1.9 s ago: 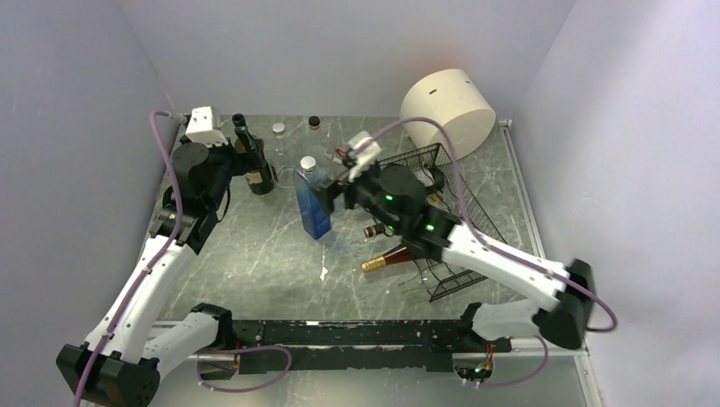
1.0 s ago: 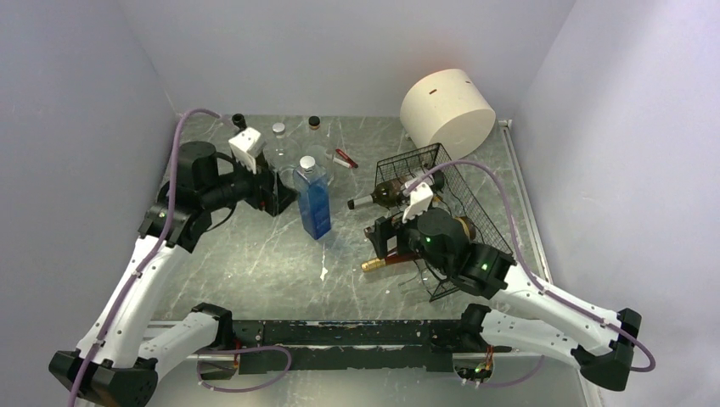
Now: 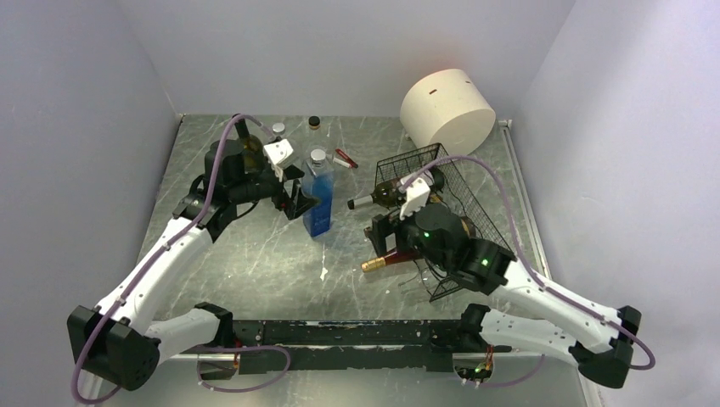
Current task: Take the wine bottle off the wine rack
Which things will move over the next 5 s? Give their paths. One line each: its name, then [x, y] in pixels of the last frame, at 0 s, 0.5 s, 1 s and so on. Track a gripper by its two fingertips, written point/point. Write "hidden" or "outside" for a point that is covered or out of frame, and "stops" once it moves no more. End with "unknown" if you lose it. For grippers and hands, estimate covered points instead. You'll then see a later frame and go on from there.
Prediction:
blue square bottle: [317, 196] [312, 195] [312, 195] [312, 195] [312, 195] [311, 195] [304, 196] [239, 190] [206, 168] [213, 163] [220, 160]
robot's left gripper: [306, 175]/[321, 201] [296, 171]/[316, 194] [290, 172]/[311, 191] [287, 192]/[315, 198] [291, 182]/[325, 182] [292, 179]/[326, 178] [290, 177]/[314, 177] [210, 179]/[235, 173] [179, 158]/[204, 151] [189, 145]/[213, 144] [199, 143]/[221, 143]
robot's right gripper: [367, 230]/[399, 213] [349, 221]/[380, 207] [364, 228]/[396, 214] [366, 230]/[398, 216] [366, 230]/[399, 217] [370, 229]/[402, 216] [370, 229]/[402, 217] [365, 231]/[397, 218] [363, 232]/[395, 219] [357, 232]/[388, 218] [351, 234]/[382, 219]

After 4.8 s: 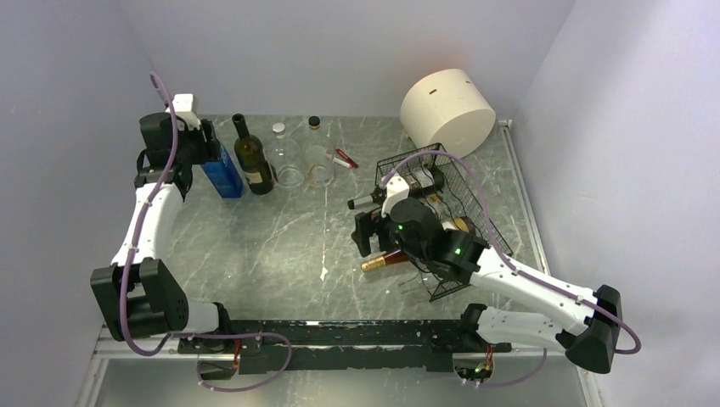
dark green wine bottle: [401, 189] [401, 189] [401, 189] [401, 189] [401, 189] [401, 189] [401, 189] [400, 189] [400, 188] [385, 194] [363, 200]
robot's left gripper: [197, 144]/[220, 144] [203, 140]/[225, 140] [200, 132]/[227, 133] [173, 122]/[212, 122] [255, 126]/[289, 137] [282, 141]/[315, 156] [256, 136]/[294, 144] [248, 134]/[285, 140] [251, 135]/[288, 141] [253, 135]/[289, 142] [245, 133]/[282, 140]
robot's right gripper: [353, 234]/[384, 219] [348, 234]/[378, 219] [345, 235]/[375, 220] [345, 234]/[376, 218] [350, 229]/[380, 211] [359, 229]/[383, 204] [364, 210]/[381, 184] [363, 210]/[368, 187] [363, 204]/[363, 193] [349, 210]/[348, 201] [323, 219]/[322, 210]

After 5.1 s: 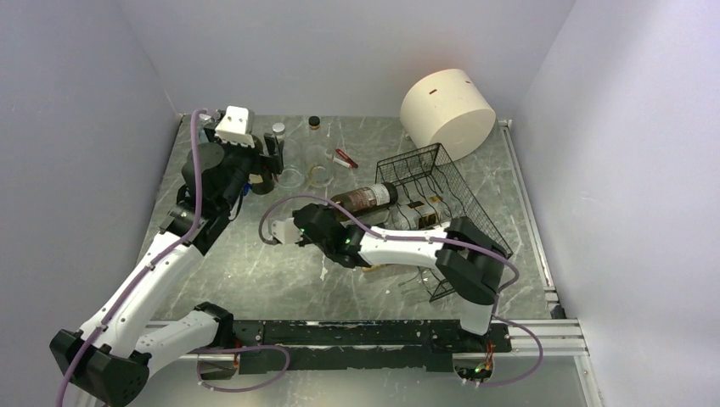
dark green wine bottle: [357, 202] [330, 210] [308, 206] [299, 202] [299, 202] [299, 202] [299, 202] [299, 202] [274, 197] [235, 188] [217, 183]
robot's left gripper: [245, 133]/[282, 140] [229, 131]/[268, 135] [213, 130]/[253, 131] [217, 130]/[256, 132] [221, 132]/[260, 134] [238, 146]/[274, 150] [282, 167]/[309, 178] [285, 168]/[311, 179] [286, 170]/[296, 173] [218, 156]/[230, 156] [198, 154]/[209, 151]
robot's right gripper: [316, 217]/[316, 207] [298, 215]/[301, 205] [279, 195]/[286, 186] [284, 182]/[293, 175] [279, 189]/[308, 167] [338, 214]/[368, 196] [353, 231]/[383, 217] [362, 224]/[394, 211] [373, 223]/[407, 211] stops

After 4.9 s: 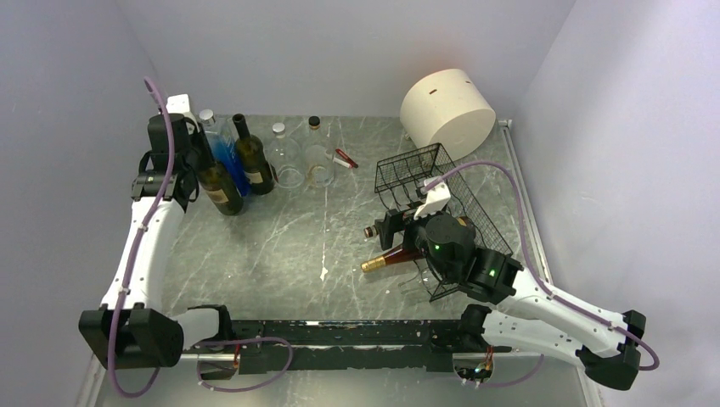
clear square bottle with black and gold label: [414, 218] [414, 218] [414, 218] [414, 218] [414, 218] [414, 218] [414, 218] [414, 218] [413, 217] [398, 224] [371, 227]
robot's left gripper: [198, 153]/[209, 151] [196, 157]/[218, 153] [185, 149]/[222, 143] [208, 120]/[244, 127] [245, 153]/[272, 165] stops
robot's right gripper: [377, 220]/[411, 210] [375, 220]/[410, 210] [376, 222]/[411, 210] [363, 241]/[389, 216] [373, 252]/[384, 223] [374, 242]/[380, 216] [379, 235]/[382, 212] [381, 231]/[382, 214] [379, 226]/[379, 216] [364, 232]/[364, 223] [332, 232]/[334, 223]

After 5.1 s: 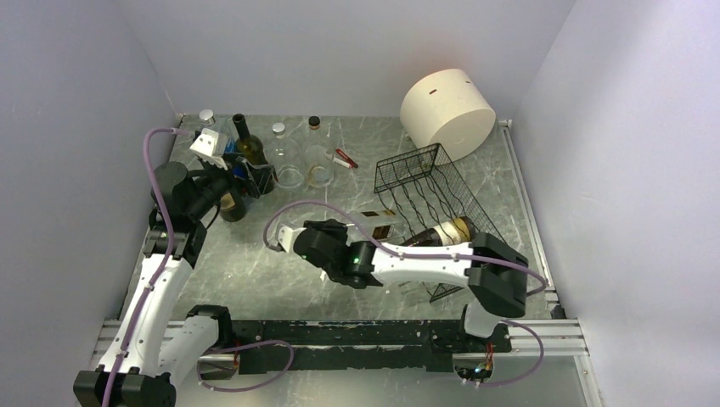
clear square bottle with black and gold label: [366, 228] hidden hidden [340, 229] [340, 229] [340, 229] [340, 229] [340, 229] [340, 229] [316, 217] [281, 197]
robot's left gripper: [246, 155]/[273, 166] [246, 155]/[273, 167] [248, 156]/[276, 168] [269, 168]/[293, 182] [277, 186]/[300, 195] [305, 185]/[330, 195] [332, 188]/[360, 203] [333, 198]/[357, 211] [333, 204]/[349, 212] [331, 203]/[340, 208] [278, 170]/[289, 173]
robot's right gripper: [327, 231]/[330, 221] [304, 227]/[311, 217] [321, 208]/[330, 202] [322, 211]/[340, 202] [332, 219]/[364, 199] [363, 217]/[398, 199] [363, 229]/[396, 210] [378, 234]/[413, 219] [380, 232]/[416, 219] [383, 231]/[419, 218] [386, 224]/[423, 211]

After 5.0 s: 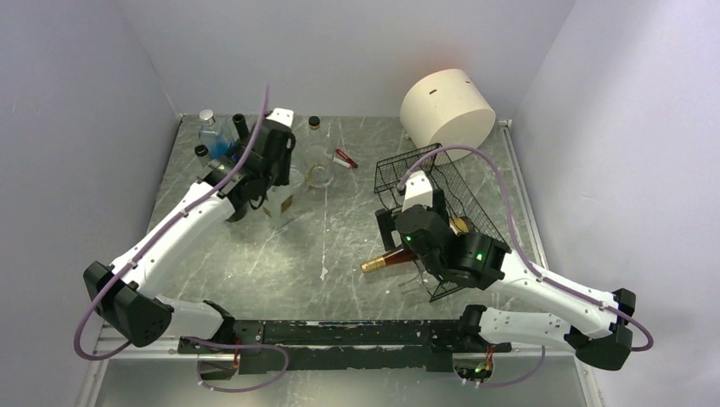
clear square bottle with black and gold label: [278, 196] [262, 188] [254, 187] stops
amber wine bottle with gold foil neck: [425, 244] [425, 244] [425, 244] [425, 244] [425, 244] [425, 244] [425, 244] [425, 244] [425, 244] [414, 246] [398, 248]
robot's left gripper: [273, 167]/[284, 169] [249, 163]/[260, 162] [238, 163]/[248, 160] [235, 163]/[245, 159] [226, 161]/[247, 153] [218, 154]/[250, 143] [228, 121]/[266, 132] [249, 147]/[282, 164] stops
robot's right gripper: [386, 223]/[423, 210] [384, 221]/[421, 208] [383, 222]/[420, 209] [382, 224]/[419, 210] [381, 225]/[417, 211] [376, 230]/[411, 215] [362, 265]/[386, 237] [380, 286]/[383, 255] [387, 267]/[383, 246] [386, 257]/[383, 246] [369, 257]/[366, 247]

